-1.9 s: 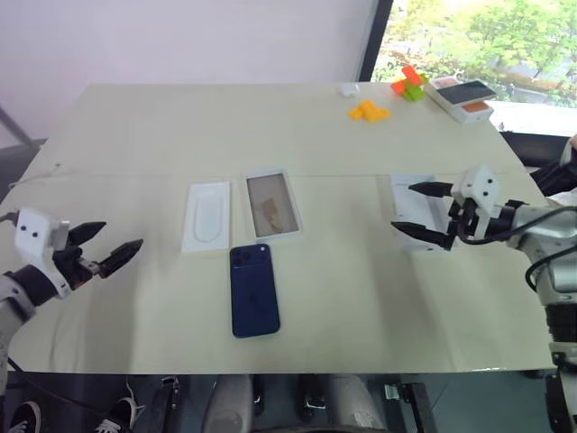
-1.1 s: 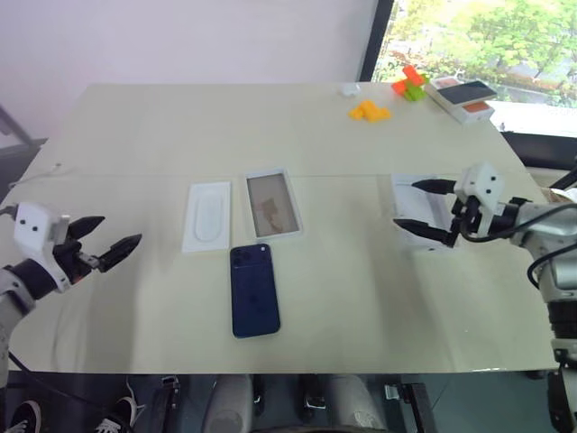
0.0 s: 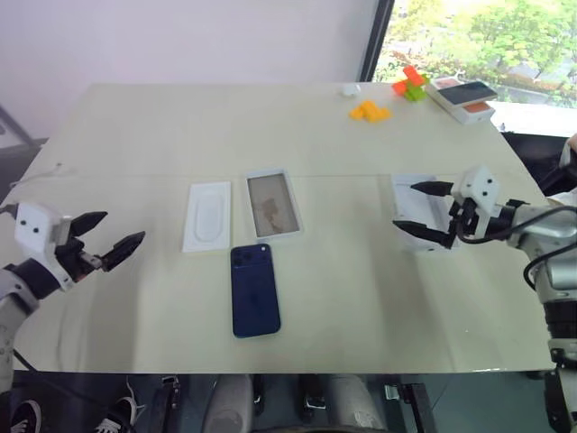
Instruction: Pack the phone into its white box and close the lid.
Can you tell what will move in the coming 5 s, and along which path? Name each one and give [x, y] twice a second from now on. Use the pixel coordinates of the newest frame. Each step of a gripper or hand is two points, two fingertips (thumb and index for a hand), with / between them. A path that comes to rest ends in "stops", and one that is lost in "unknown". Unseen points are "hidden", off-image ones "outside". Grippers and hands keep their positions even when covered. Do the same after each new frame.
white insert tray: [206, 216] [206, 216] [206, 216] [206, 216] [208, 216] [208, 212] [217, 198] [238, 187] [252, 193] [267, 198] [269, 202]
left gripper: [108, 213]/[145, 232] [114, 197]/[153, 211] [140, 205]/[177, 205] [179, 216]/[206, 213] [188, 215]/[199, 213] [192, 209]/[197, 213] [198, 196]/[203, 197] [216, 184]/[221, 183] [232, 190]/[236, 188] [248, 195]/[252, 193] [249, 198]/[261, 192]
right gripper: [410, 187]/[392, 222] [384, 177]/[367, 213] [320, 182]/[310, 226] [316, 184]/[307, 226] [316, 180]/[306, 222] [317, 178]/[306, 220] [319, 178]/[308, 220] [321, 178]/[310, 220] [323, 178]/[312, 219] stops

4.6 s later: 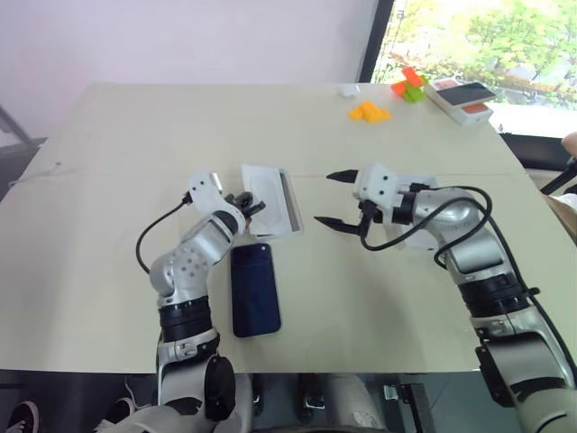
white insert tray: [267, 199] [270, 202] [272, 205] [273, 205] [273, 205] [273, 205] [274, 205] [273, 205] [275, 205] stops
left gripper: [248, 196]/[252, 194] [249, 198]/[263, 191] [251, 200]/[274, 189] [258, 201]/[276, 192] [267, 203]/[279, 201] [272, 204]/[280, 206] [266, 206]/[274, 208] [263, 210]/[271, 212] [256, 211]/[264, 211] [250, 211]/[256, 210] [258, 210]/[265, 210]

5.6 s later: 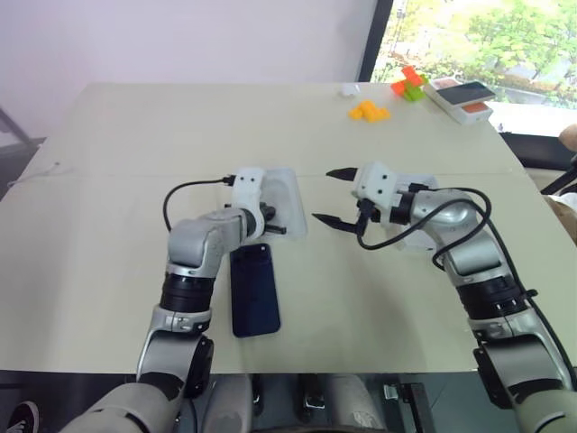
dark blue phone: [254, 290] [254, 290] [254, 290] [254, 290] [254, 290] [254, 290] [254, 290] [254, 290] [250, 290] [248, 283] [214, 277]
black-screen smartphone: [466, 92] [466, 92] [506, 88] [565, 81] hidden hidden hidden hidden hidden hidden hidden
left gripper: [269, 209]/[276, 211] [266, 215]/[273, 217] [245, 188]/[260, 190] [199, 213]/[217, 213] [187, 277]/[192, 273] [229, 285]/[234, 280] [236, 287]/[252, 278] [237, 286]/[257, 274] [247, 289]/[264, 280] [240, 284]/[245, 280] [207, 278]/[212, 275]
right gripper: [325, 173]/[312, 214] [325, 173]/[312, 214] [324, 169]/[310, 211] [317, 187]/[308, 222] [304, 232]/[301, 249] [294, 272]/[294, 275] [279, 273]/[280, 276] [273, 272]/[274, 275] [268, 273]/[269, 275] [272, 265]/[273, 272] [276, 245]/[276, 268]
human hand: outside [492, 101]/[466, 80] [519, 103]/[501, 74] [570, 104]/[556, 69] outside outside outside outside outside outside outside

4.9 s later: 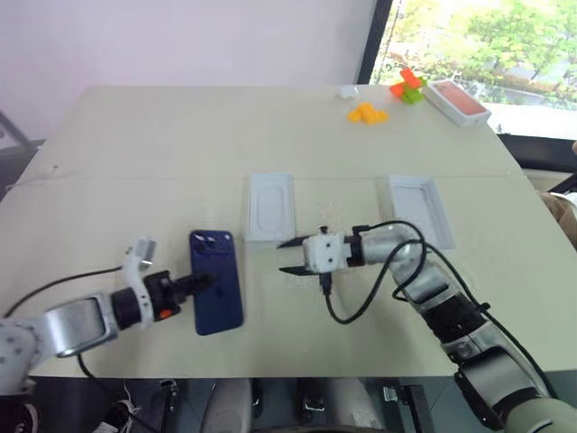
white insert tray: [271, 207] [269, 207] [267, 206] [272, 207] [280, 210] [296, 232] [295, 244] stops
white phone box base: [271, 209] [269, 208] [267, 208] [272, 209] [280, 212] [296, 234] [295, 246] stops
dark blue phone: [216, 281] [204, 258] [193, 234] [192, 229] [195, 229] [200, 225] [205, 226] [229, 221] [242, 218] [250, 219] [256, 224]
left gripper: [208, 283]/[214, 280] [200, 259]/[205, 255] [192, 235]/[197, 230] [191, 230]/[197, 225] [195, 229]/[200, 225] [200, 226]/[205, 222] [205, 227]/[211, 222] [227, 222]/[232, 218] [241, 218]/[247, 215] [248, 219]/[254, 215] [253, 225]/[258, 221]
right gripper: [277, 247]/[278, 269] [273, 238]/[271, 263] [269, 229]/[265, 257] [271, 231]/[268, 248] [278, 235]/[276, 247] [294, 259]/[293, 272] [291, 268]/[290, 295] [314, 233]/[310, 259] [332, 224]/[331, 232] [322, 222]/[322, 225] [328, 212]/[329, 214]

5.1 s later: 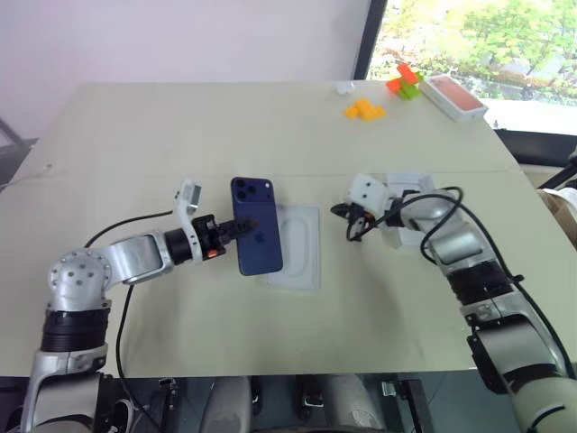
dark blue phone: [257, 226] [278, 237] [289, 244] [291, 244] [293, 247] [295, 247] stops
left gripper: [253, 226]/[259, 223] [273, 236]/[279, 234] [283, 244]/[288, 241] [279, 238]/[304, 226] [273, 240]/[296, 235] [275, 240]/[296, 235] [278, 236]/[298, 231] [281, 241]/[296, 236] [284, 245]/[294, 242] [287, 249]/[292, 246] [285, 249]/[290, 247]
right gripper: [330, 209]/[331, 212] [343, 196]/[334, 233] [340, 194]/[329, 232] [335, 194]/[325, 232] [333, 192]/[321, 230] [331, 189]/[319, 228] [327, 189]/[317, 229] [319, 202]/[312, 229] [311, 215]/[307, 228] [302, 223]/[302, 226] [307, 226]/[308, 230]

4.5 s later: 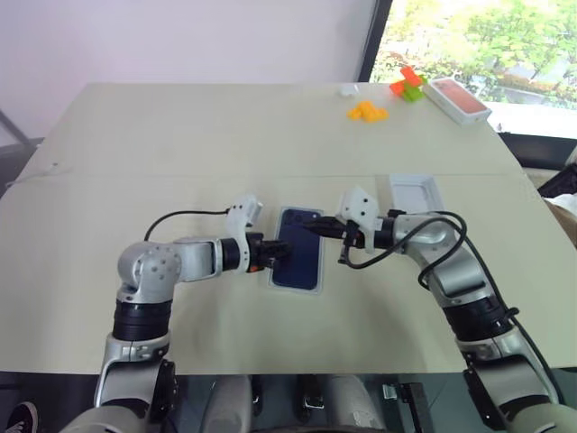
white phone box base: [298, 250] [299, 250] [299, 250] [299, 250] [299, 250] [315, 247] [331, 245] [343, 243] [342, 242] [334, 241] [332, 240]
dark blue phone: [298, 249] [299, 249] [299, 249] [299, 249] [299, 249] [315, 246] [331, 243] [342, 242] [340, 241] [334, 239] [332, 238]
left gripper: [287, 249]/[292, 246] [285, 249]/[290, 247] [277, 247]/[283, 244] [257, 240]/[262, 237] [270, 260]/[273, 257] [286, 257]/[289, 254] [301, 254]/[306, 252] [312, 252]/[316, 250] [304, 241]/[311, 242] [258, 187]/[284, 207] [246, 191]/[270, 217]
right gripper: [302, 223]/[302, 226] [307, 226]/[308, 230] [315, 228]/[316, 231] [333, 224]/[334, 227] [331, 237]/[332, 240] [343, 235]/[344, 238] [354, 232]/[355, 236] [364, 232]/[365, 235] [370, 220]/[368, 227] [394, 169]/[368, 201] [389, 175]/[375, 199]

